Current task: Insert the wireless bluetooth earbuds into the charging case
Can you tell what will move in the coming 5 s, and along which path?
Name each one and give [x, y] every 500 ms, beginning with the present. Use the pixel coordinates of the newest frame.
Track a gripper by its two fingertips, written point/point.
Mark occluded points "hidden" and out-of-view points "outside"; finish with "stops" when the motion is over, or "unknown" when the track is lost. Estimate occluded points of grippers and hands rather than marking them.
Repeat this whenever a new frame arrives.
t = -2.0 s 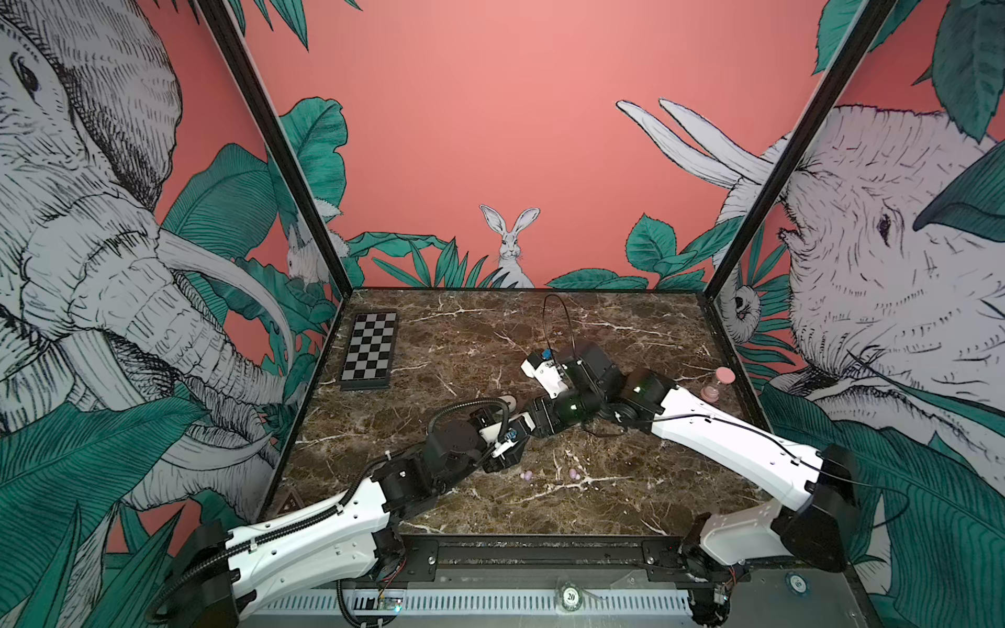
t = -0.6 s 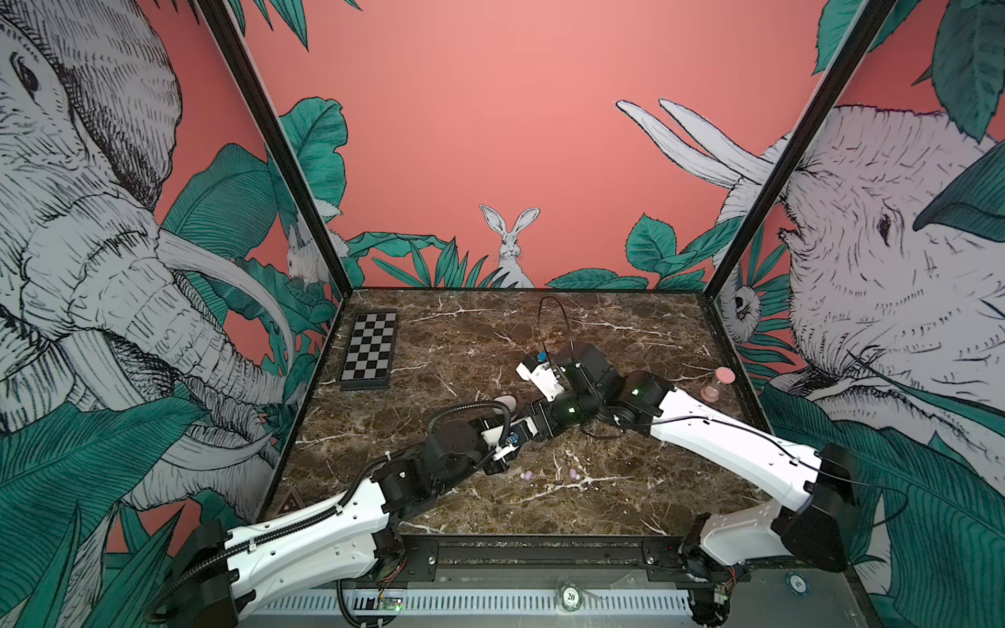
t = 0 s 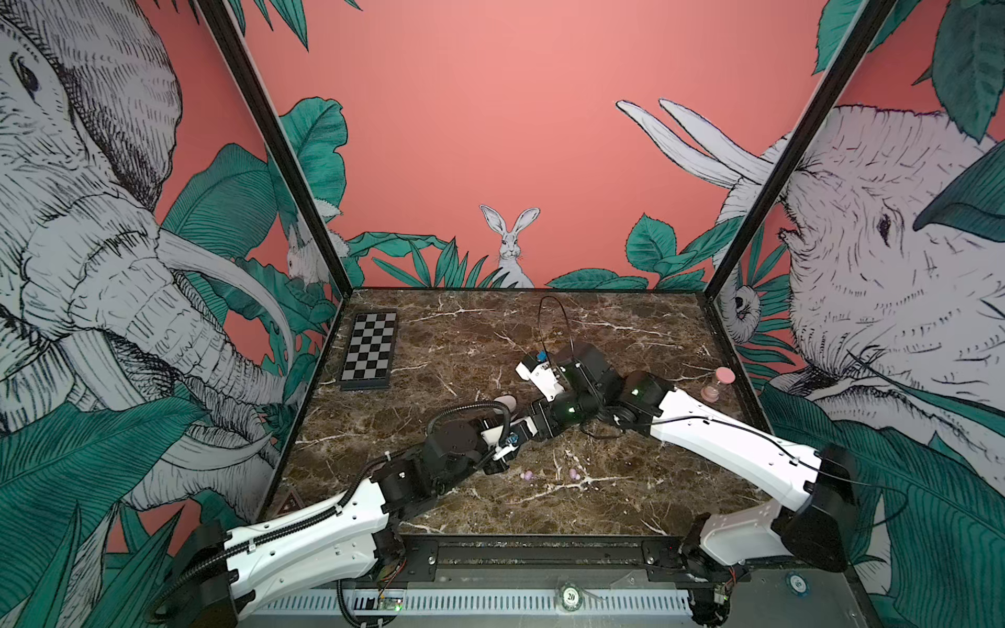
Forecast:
left gripper: [515, 436]/[525, 451] [512, 435]/[521, 451] [518, 443]/[526, 463] [525, 452]/[531, 475] stops
right gripper: [510, 435]/[507, 422] [506, 430]/[502, 421] [524, 444]/[522, 436] [543, 459]/[542, 452] [539, 478]/[540, 470] [536, 481]/[537, 474] [534, 479]/[536, 473] [534, 477]/[535, 471] [537, 473]/[538, 467] [541, 469]/[543, 462] [542, 466]/[544, 459]

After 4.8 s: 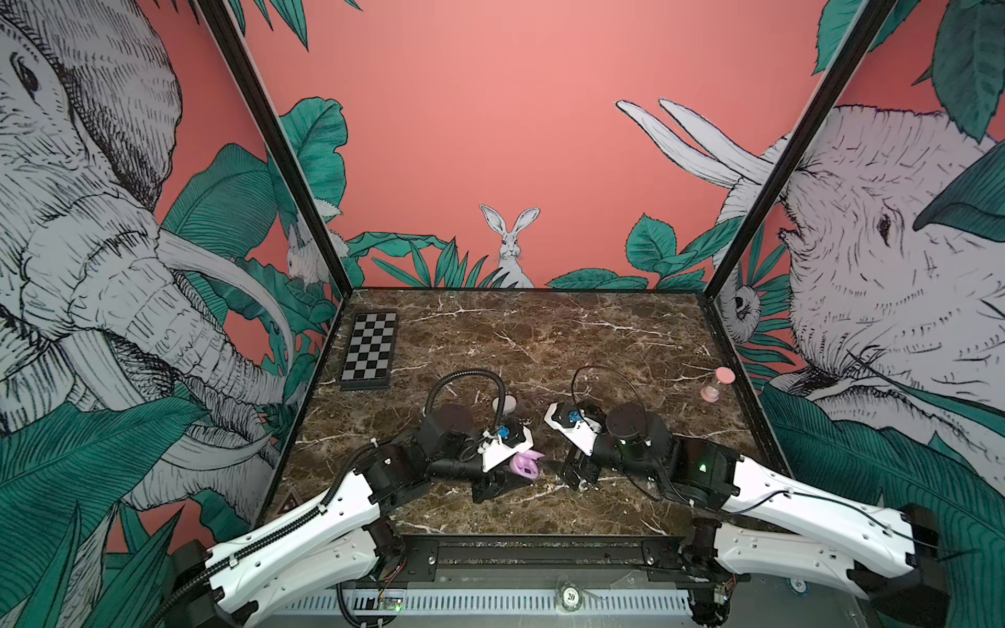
purple earbud charging case: [526, 463] [527, 464] [527, 464] [528, 465] [528, 465] [529, 466] [531, 462] [536, 448] [537, 439] stops
left gripper: [526, 455]/[532, 479] [527, 456]/[533, 480] [527, 457]/[533, 481] [528, 458]/[534, 482] [528, 458]/[534, 482] [528, 460]/[535, 484] [523, 451]/[534, 487] [492, 432]/[506, 454] [467, 416]/[484, 428] [448, 400]/[468, 408] [448, 400]/[468, 407]
right gripper: [543, 466]/[545, 460] [541, 466]/[542, 458] [539, 466]/[540, 456] [537, 466]/[537, 454] [535, 466]/[535, 454] [535, 463]/[535, 454] [535, 462]/[535, 452] [538, 450]/[540, 439] [535, 441]/[540, 431] [529, 435]/[535, 425] [529, 434]/[535, 425]

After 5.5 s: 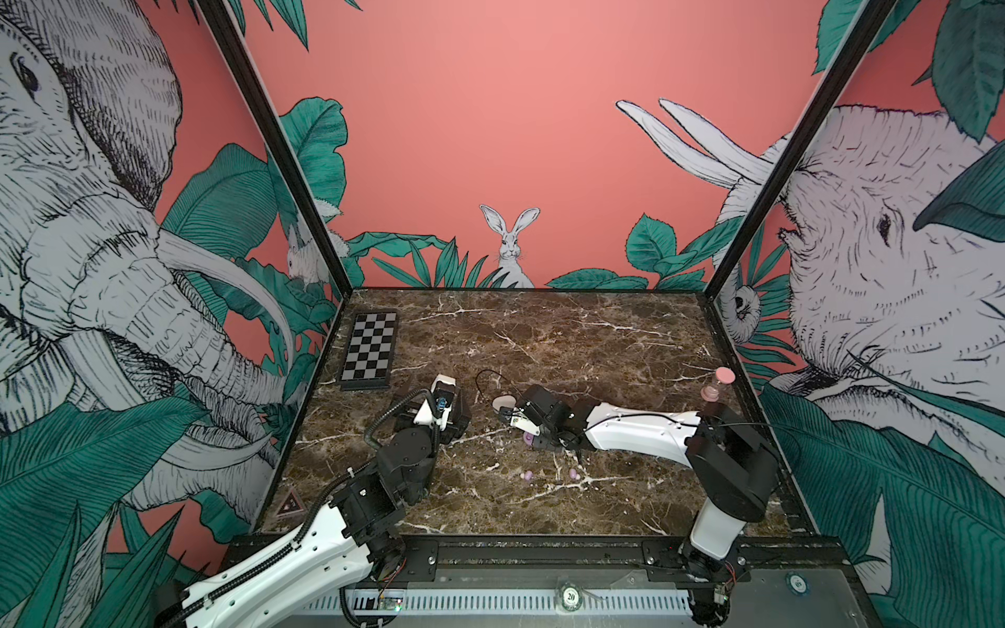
left gripper: [448, 399]/[468, 407] [448, 399]/[468, 407] [448, 399]/[468, 407] [458, 408]/[476, 419] [481, 425]/[495, 436] [497, 439]/[507, 448] [501, 447]/[506, 462] [504, 454]/[508, 471] [507, 459]/[510, 476] [510, 463]/[513, 478] [512, 466]/[515, 480]
right gripper: [529, 433]/[535, 424] [528, 435]/[535, 423] [526, 438]/[535, 421] [540, 431]/[549, 414] [560, 428]/[567, 412] [564, 450]/[569, 434] [562, 467]/[565, 451] [559, 473]/[562, 459] [559, 476]/[562, 463] stops

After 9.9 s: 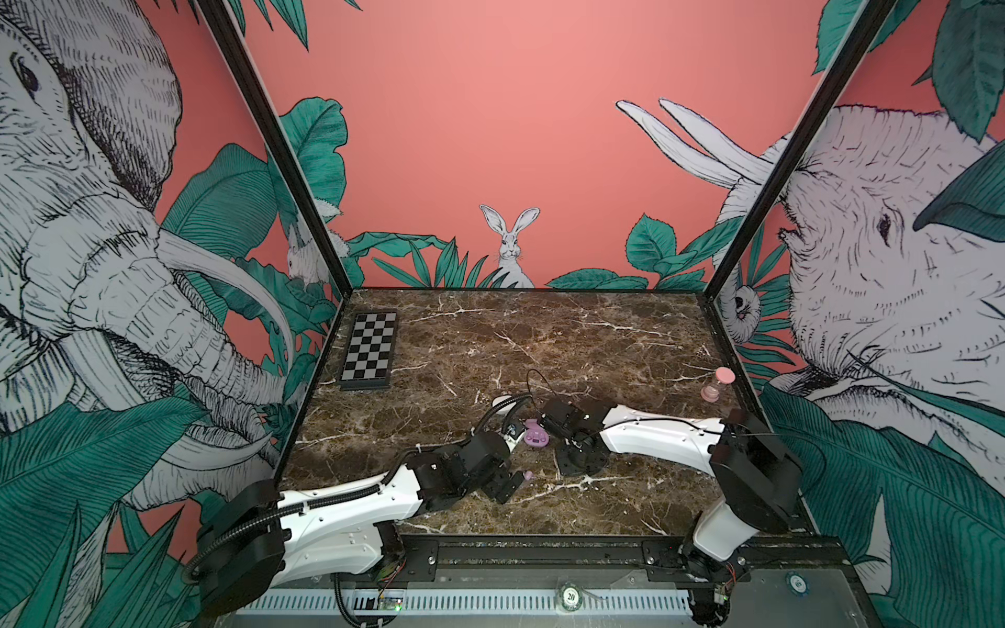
right gripper: [568, 474]/[573, 468] [562, 468]/[565, 462] [556, 462]/[559, 455] [551, 457]/[554, 451] [542, 453]/[545, 447] [538, 450]/[541, 444] stops

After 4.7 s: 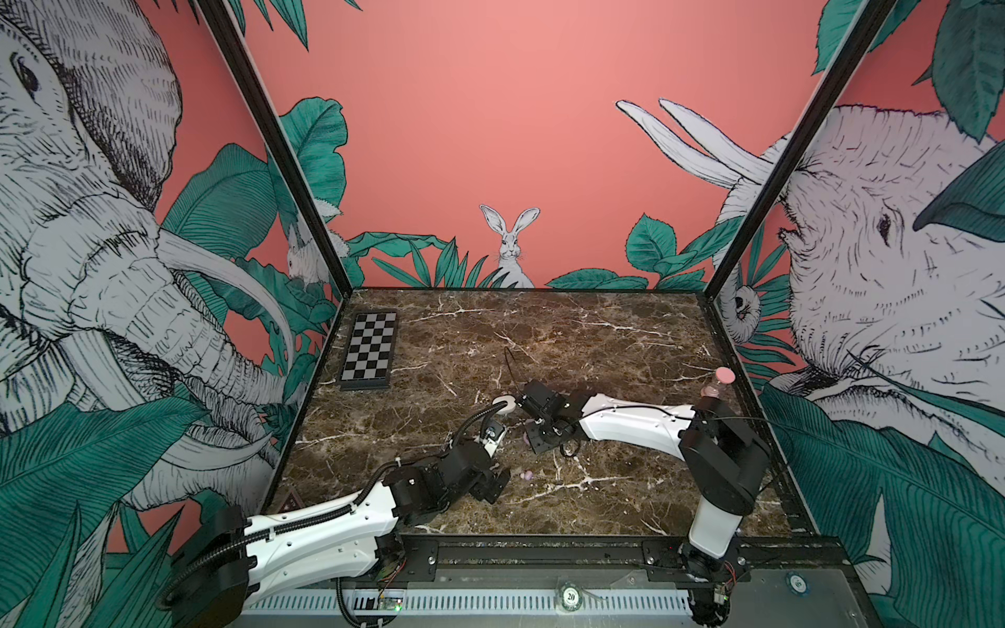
right gripper: [535, 446]/[539, 440] [535, 447]/[539, 440] [535, 447]/[539, 439] [536, 448]/[539, 438] [538, 449]/[540, 438] [540, 447]/[542, 436] [541, 449]/[542, 438] [532, 464]/[533, 453] [529, 469]/[531, 458] [525, 474]/[529, 463] [523, 477]/[528, 466]

